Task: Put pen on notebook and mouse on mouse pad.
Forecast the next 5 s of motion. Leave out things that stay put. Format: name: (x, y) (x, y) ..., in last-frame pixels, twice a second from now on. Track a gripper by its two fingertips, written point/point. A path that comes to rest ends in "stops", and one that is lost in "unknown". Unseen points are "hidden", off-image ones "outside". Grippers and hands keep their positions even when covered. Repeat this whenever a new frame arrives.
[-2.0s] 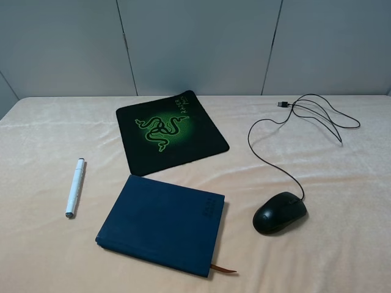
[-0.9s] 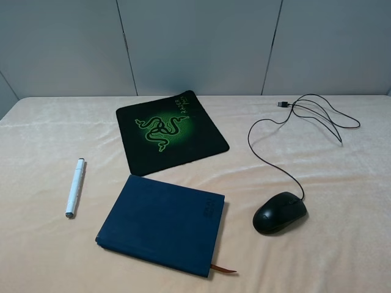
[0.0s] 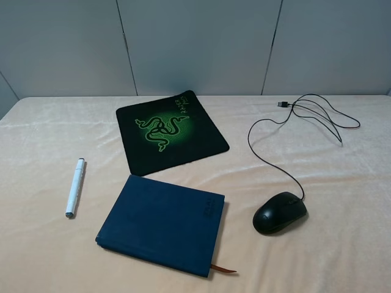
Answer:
black wired mouse: (280, 213) (280, 213) (280, 213) (280, 213) (280, 213) (280, 213) (280, 213) (280, 213) (279, 213) (278, 214) (282, 199)
right gripper: outside outside (321, 164)/(383, 166) (293, 162)/(355, 181) (266, 163)/(322, 194) (258, 182)/(309, 213) (253, 191)/(298, 224) (251, 201)/(291, 239) (254, 203)/(292, 237) (259, 207)/(288, 233) (261, 195)/(294, 215)

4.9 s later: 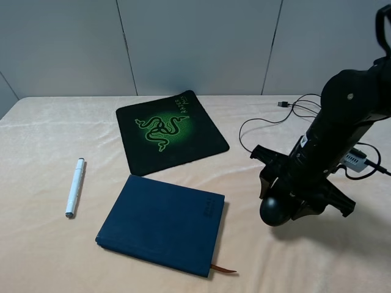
black wired mouse: (282, 203) (284, 184) (270, 172) (251, 132) (221, 120) (187, 113) (174, 125) (173, 129) stops
right gripper: (261, 198)/(293, 219) (262, 183)/(299, 196) (248, 174)/(286, 185) (230, 135)/(266, 145) (206, 121)/(237, 130) (174, 116)/(201, 122) (161, 127)/(187, 128) (155, 129)/(187, 126) (154, 127)/(191, 121) (161, 117)/(199, 108) (172, 101)/(213, 90)

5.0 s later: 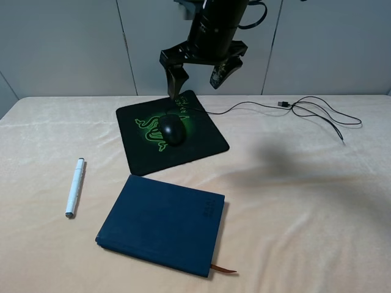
right gripper: (173, 100)/(214, 88) (230, 134)/(274, 113) (316, 188)/(376, 159) outside outside outside outside outside outside outside outside

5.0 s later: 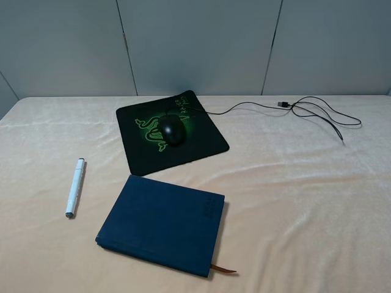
left gripper: outside outside outside outside (0, 172)/(56, 164) (15, 184)/(70, 176) (30, 186)/(81, 178) (36, 191)/(85, 182) (37, 194)/(83, 185) (34, 193)/(80, 187) (33, 192)/(78, 187)

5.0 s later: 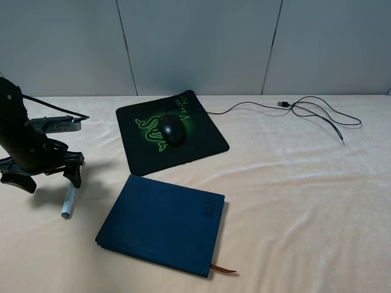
white marker pen: (73, 189) (67, 189) (61, 190) (57, 188) (57, 175) (57, 161) (90, 171) (132, 186) (164, 199) (170, 198) (175, 205)
left gripper: (33, 192)/(78, 187) (40, 191)/(73, 187) (47, 190)/(67, 187) (52, 187)/(62, 185) (53, 174)/(63, 172) (53, 162)/(64, 160) (94, 173)/(100, 169) (144, 191)/(144, 184) (182, 206)/(177, 197) (183, 212)/(179, 201) (187, 220)/(182, 207)

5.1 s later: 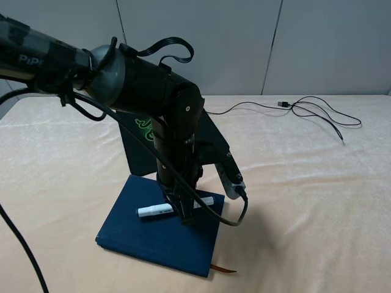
left gripper: (188, 222)/(183, 208) (188, 223)/(181, 206) (187, 227)/(181, 202) (183, 230)/(185, 203) (176, 218)/(185, 192) (150, 194)/(148, 143) (113, 160)/(95, 90) (57, 134)/(34, 61) outside outside outside

